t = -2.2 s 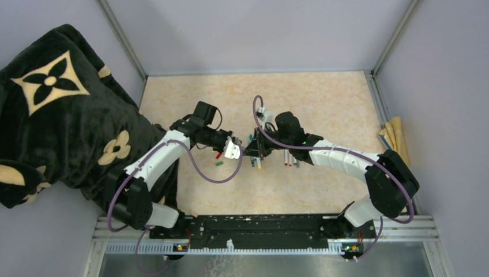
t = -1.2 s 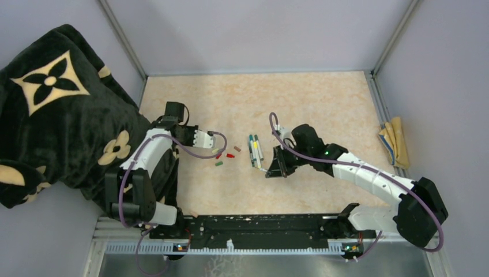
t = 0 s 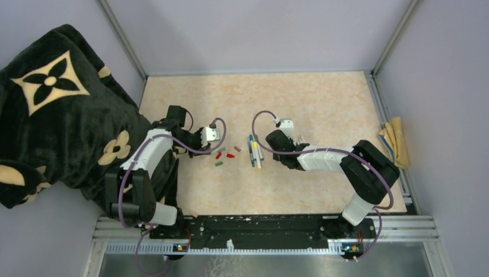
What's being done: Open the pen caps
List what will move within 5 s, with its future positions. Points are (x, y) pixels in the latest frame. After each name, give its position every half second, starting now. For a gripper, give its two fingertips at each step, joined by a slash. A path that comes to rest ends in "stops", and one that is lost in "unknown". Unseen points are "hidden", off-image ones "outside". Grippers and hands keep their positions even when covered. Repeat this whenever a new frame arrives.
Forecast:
white marker with grey end: (259, 148) (259, 148) (259, 148) (259, 148) (259, 148) (259, 148) (259, 148) (255, 152) (245, 161) stops
robot's left gripper: (211, 151)/(211, 153) (219, 157)/(219, 158) (222, 158)/(222, 165) (218, 130)/(220, 145) (197, 104)/(207, 125) (194, 104)/(206, 124) (202, 116)/(210, 135) (224, 137)/(223, 158) (233, 143)/(229, 161) (230, 155)/(229, 159) (230, 155)/(229, 158)
robot's right gripper: (278, 151)/(279, 151) (279, 152)/(281, 152) (280, 145)/(283, 145) (269, 144)/(272, 144) (260, 147)/(263, 147) (259, 148)/(262, 147) (262, 149)/(262, 149) (254, 150)/(254, 150) (243, 162)/(243, 162) (241, 162)/(241, 162) (236, 161)/(236, 161)

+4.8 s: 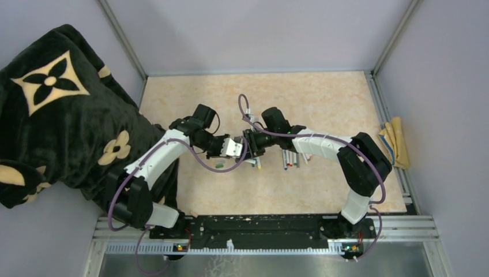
white marker with grey end: (245, 159) (247, 159) (256, 158) (275, 156) (279, 155) (280, 155) (280, 155) (280, 155) (280, 155) (280, 155) hidden
robot's left gripper: (231, 154)/(230, 158) (230, 154)/(229, 157) (235, 150)/(234, 153) (213, 145)/(213, 148) (217, 149)/(218, 152) (217, 149)/(218, 155) (216, 136)/(219, 155) (204, 111)/(211, 132) (199, 104)/(210, 124) (201, 110)/(212, 129) (211, 128)/(217, 148)
robot's right gripper: (236, 161)/(238, 161) (238, 161)/(238, 161) (246, 160)/(247, 160) (267, 161)/(268, 161) (278, 147)/(278, 147) (276, 150)/(277, 150) (276, 150)/(279, 150) (270, 146)/(274, 145) (256, 153)/(259, 152) (257, 154)/(259, 153) (261, 155)/(262, 155)

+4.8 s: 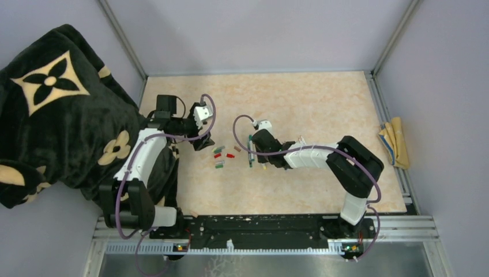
white marker with yellow end: (261, 155) (258, 154) (250, 158) (243, 163) (241, 164) (241, 163) (242, 161) stops
yellow pen cap: hidden (249, 144) (242, 150) (233, 155) hidden hidden hidden hidden hidden hidden hidden
robot's left gripper: (207, 123)/(214, 142) (220, 136)/(222, 157) (226, 140)/(225, 161) (230, 145)/(227, 165) (232, 157)/(231, 163) (231, 162)/(230, 162) (230, 161)/(230, 162) (232, 156)/(231, 159) (233, 153)/(230, 164) (232, 157)/(232, 159) (232, 158)/(232, 160)
robot's right gripper: (259, 155)/(261, 154) (261, 146)/(262, 145) (246, 157)/(247, 157) (240, 162)/(241, 161) (238, 164)/(238, 164) stops

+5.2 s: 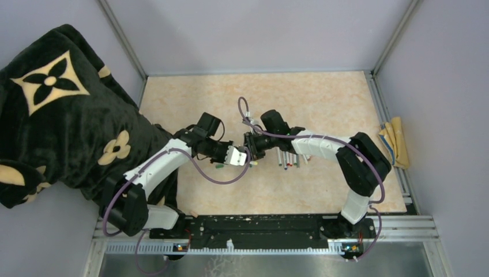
white marker with yellow end: (245, 160) (266, 161) (279, 153) (276, 153) (273, 153) (274, 154) (268, 155) (255, 155) stops
robot's left gripper: (233, 157)/(232, 159) (213, 148)/(213, 150) (219, 152)/(219, 153) (219, 153)/(219, 158) (218, 152)/(219, 160) (215, 144)/(216, 153) (210, 139)/(212, 147) stops
robot's right gripper: (238, 163)/(238, 163) (259, 163)/(260, 163) (270, 147)/(271, 147) (271, 149)/(272, 149) (270, 149)/(272, 149) (275, 151)/(277, 151) (276, 144)/(279, 144) (257, 148)/(258, 148) (253, 152)/(253, 152) (252, 153)/(252, 153) (256, 155)/(256, 155)

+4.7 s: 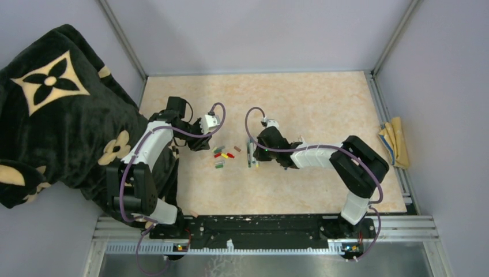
white marker with yellow end: (256, 156) (257, 157) (264, 156) (270, 155) (276, 154) stops
white marker with teal end: (252, 150) (254, 151) (256, 151) (258, 152) (258, 152) (258, 152) (258, 152) (259, 152) (260, 151) (254, 153) (245, 157)
teal pen cap: (251, 139) (252, 141) (254, 141) (256, 142) (256, 142) (256, 142) (256, 142) hidden (255, 141) (249, 144) (238, 148)
robot's left gripper: (207, 141)/(209, 148) (207, 142)/(209, 148) (208, 142)/(209, 149) (208, 143)/(209, 150) (208, 141)/(209, 148) (208, 142)/(209, 148) (207, 138)/(210, 151) (205, 134)/(210, 153) (206, 128)/(212, 146) (213, 132)/(216, 152) (227, 142)/(225, 163)
robot's right gripper: (254, 154)/(254, 154) (256, 155)/(256, 155) (264, 159)/(265, 159) (262, 148)/(262, 148) (268, 153)/(268, 153) (278, 150)/(278, 150) (259, 144)/(267, 144) (256, 151)/(261, 151) (260, 154)/(260, 154) (257, 150)/(257, 150) (246, 158)/(246, 158)

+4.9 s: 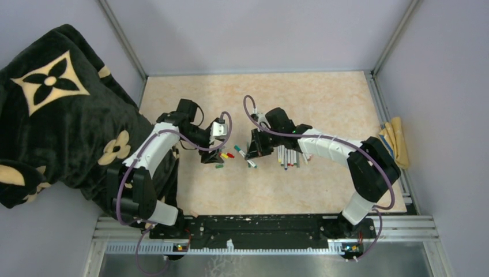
white marker with teal end: (245, 157) (241, 161) (241, 160) (242, 160) (249, 161) (264, 161) (274, 155) (273, 148) (271, 151) (271, 153) hidden
teal pen cap: (238, 148) hidden hidden hidden hidden hidden hidden hidden (212, 161) stops
robot's left gripper: (225, 141)/(224, 161) (233, 152)/(229, 168) (229, 158)/(228, 162) (230, 157)/(229, 160) (232, 156)/(230, 159) (218, 148)/(217, 150) (213, 151)/(213, 154) (211, 159)/(212, 163) (212, 157)/(212, 166) (209, 133)/(213, 153) (196, 122)/(204, 140)
robot's right gripper: (247, 158)/(247, 158) (240, 162)/(240, 162) (239, 164)/(239, 164) (234, 165)/(235, 165) (239, 165)/(239, 165) (261, 169)/(261, 169) (270, 150)/(271, 150) (270, 147)/(270, 147) (267, 147)/(272, 147) (273, 148)/(277, 148) (250, 144)/(257, 143)

